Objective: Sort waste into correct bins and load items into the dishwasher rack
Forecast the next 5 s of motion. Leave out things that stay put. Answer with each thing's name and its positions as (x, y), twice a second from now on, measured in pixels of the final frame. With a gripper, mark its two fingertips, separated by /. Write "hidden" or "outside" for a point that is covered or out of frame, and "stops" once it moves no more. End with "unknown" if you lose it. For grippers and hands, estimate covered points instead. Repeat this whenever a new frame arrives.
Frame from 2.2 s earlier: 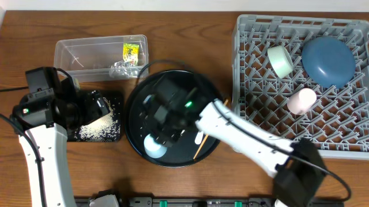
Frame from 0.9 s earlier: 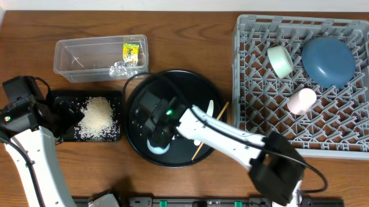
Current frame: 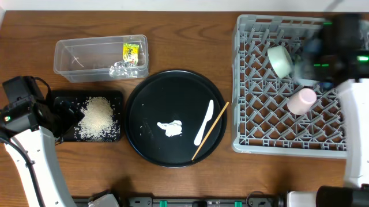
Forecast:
light blue cup: (306, 72) (317, 87) (329, 102) (334, 106) stops
crumpled white napkin: (170, 128) (170, 128) (170, 128) (170, 128) (170, 128) (170, 128) (170, 129) (166, 127) (161, 122) hidden hidden
robot's left gripper: (52, 141)/(75, 118) (52, 141)/(75, 118) (52, 141)/(75, 118) (51, 142)/(76, 117) (70, 129)/(98, 110) (134, 116)/(162, 113) (160, 127)/(180, 129) (170, 130)/(171, 130) (146, 80)/(147, 80) (115, 52)/(121, 50) (100, 81)/(119, 75)
robot's right gripper: (314, 69)/(329, 72) (346, 88)/(359, 95) (331, 94)/(351, 104) (323, 82)/(343, 92) (287, 74)/(310, 77) (287, 77)/(310, 80) (287, 78)/(311, 82) (288, 79)/(311, 82) (287, 80)/(311, 83) (287, 81)/(310, 84) (272, 82)/(293, 83)

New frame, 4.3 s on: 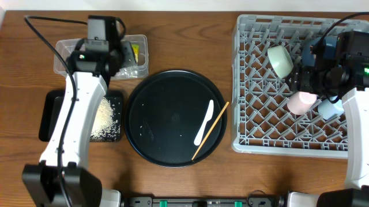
white plastic knife: (204, 122) (204, 122) (204, 122) (204, 122) (204, 122) (204, 122) (203, 122) (204, 120) (203, 115) (207, 111) (227, 98)
wooden chopstick: (210, 131) (210, 131) (210, 131) (210, 131) (210, 131) (209, 131) (204, 125) (204, 122) (204, 117) (209, 112) (229, 98)
robot's left gripper: (121, 53)/(122, 53) (104, 59)/(121, 54) (98, 100)/(117, 94) (82, 110)/(101, 101) stops
robot's right gripper: (287, 80)/(311, 84) (286, 82)/(309, 86) (225, 91)/(245, 85) (194, 124)/(216, 120) (194, 127)/(215, 127) (196, 128)/(216, 129) (200, 126)/(206, 126) (205, 124)/(205, 124) (206, 119)/(206, 119) (204, 114)/(204, 114) (231, 97)/(231, 97)

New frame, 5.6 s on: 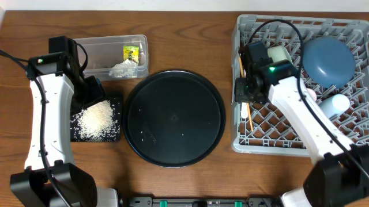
white plastic knife: (243, 95) (243, 98) (241, 107) stops
robot's left gripper: (82, 110)/(101, 100) (82, 109)/(101, 100) (82, 109)/(101, 100) (83, 108)/(110, 97) (93, 119)/(124, 112) (86, 129)/(118, 120) (77, 134)/(112, 126) stops
robot's right gripper: (246, 96)/(246, 96) (246, 99)/(246, 99) (242, 98)/(253, 99) (243, 81)/(266, 85) (277, 84)/(305, 95) (284, 96)/(315, 104) (277, 140)/(308, 149) (276, 145)/(307, 153) (279, 140)/(310, 148) (280, 112)/(314, 113) (272, 117)/(304, 117)

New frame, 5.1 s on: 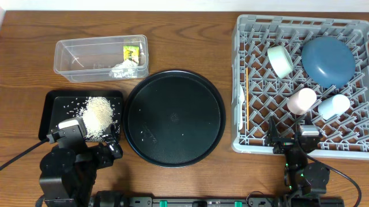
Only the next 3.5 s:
robot's left gripper: (78, 135)/(112, 126) (78, 135)/(112, 126) (78, 135)/(112, 126) (74, 140)/(108, 130) (89, 130)/(118, 123) (92, 121)/(121, 116) stops

